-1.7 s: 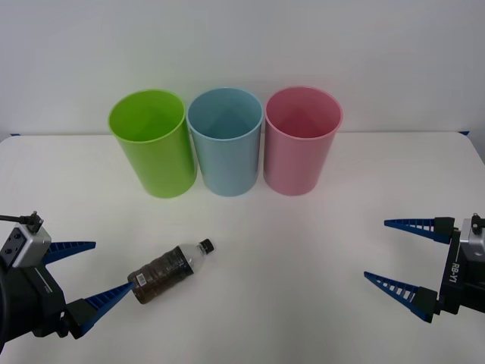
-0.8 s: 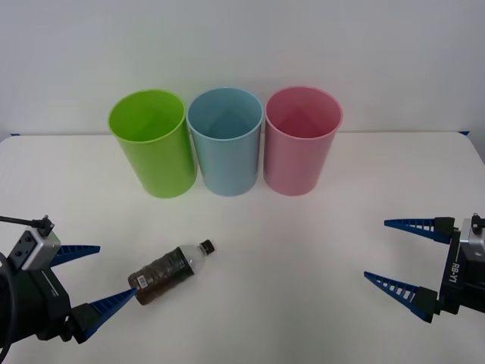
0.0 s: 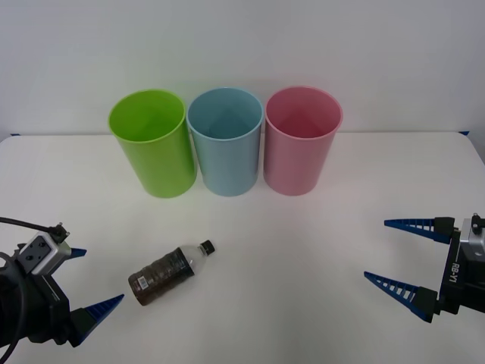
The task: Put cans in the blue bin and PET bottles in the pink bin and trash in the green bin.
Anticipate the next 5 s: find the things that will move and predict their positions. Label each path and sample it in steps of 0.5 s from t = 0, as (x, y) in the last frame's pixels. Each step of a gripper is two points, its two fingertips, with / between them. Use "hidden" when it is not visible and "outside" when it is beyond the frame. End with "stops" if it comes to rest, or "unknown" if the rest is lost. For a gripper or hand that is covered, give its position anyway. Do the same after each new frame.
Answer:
PET bottle with dark label: (169, 274) (169, 274) (169, 274) (169, 274) (169, 274) (169, 274) (170, 274) (173, 271) (187, 253) (196, 219) (205, 183)
robot's left gripper: (119, 298)/(85, 257) (142, 293)/(109, 254) (155, 298)/(124, 260) (167, 295)/(135, 259) (179, 286)/(147, 252) (188, 286)/(157, 255) (192, 285)/(163, 255) (188, 276)/(176, 263) (201, 262)/(190, 251) (214, 248)/(202, 238) (232, 205)/(219, 196)

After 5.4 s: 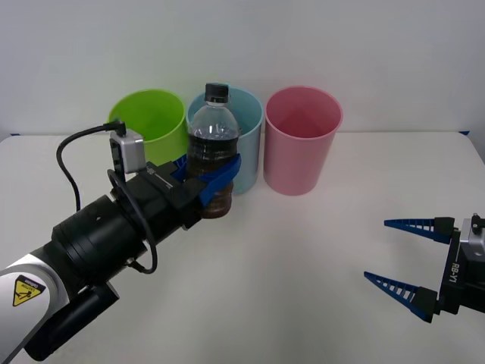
PET bottle with dark label: (212, 154) (238, 109) (264, 65) (290, 23) (309, 35) (316, 42) (308, 46) (298, 142) (296, 147) stops
robot's left gripper: (236, 158)/(222, 152) (259, 96)/(244, 91) (290, 32)/(274, 31) (312, 25)/(295, 24) (328, 41)/(312, 39) (334, 46)/(318, 43) (333, 38)/(301, 33) (340, 41)/(292, 34) (327, 45)/(283, 33) (263, 89)/(224, 66) (197, 156)/(163, 123)

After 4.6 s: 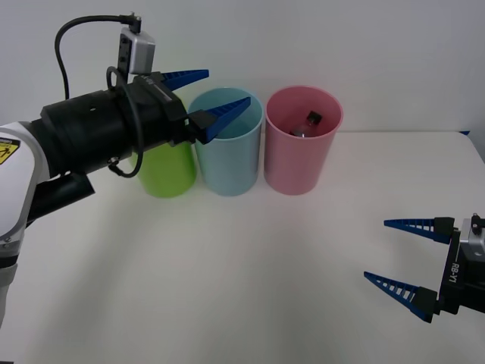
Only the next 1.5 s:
robot's left gripper: (247, 101)/(210, 74) (187, 168)/(153, 136) (161, 217)/(127, 192) (156, 247)/(122, 223)

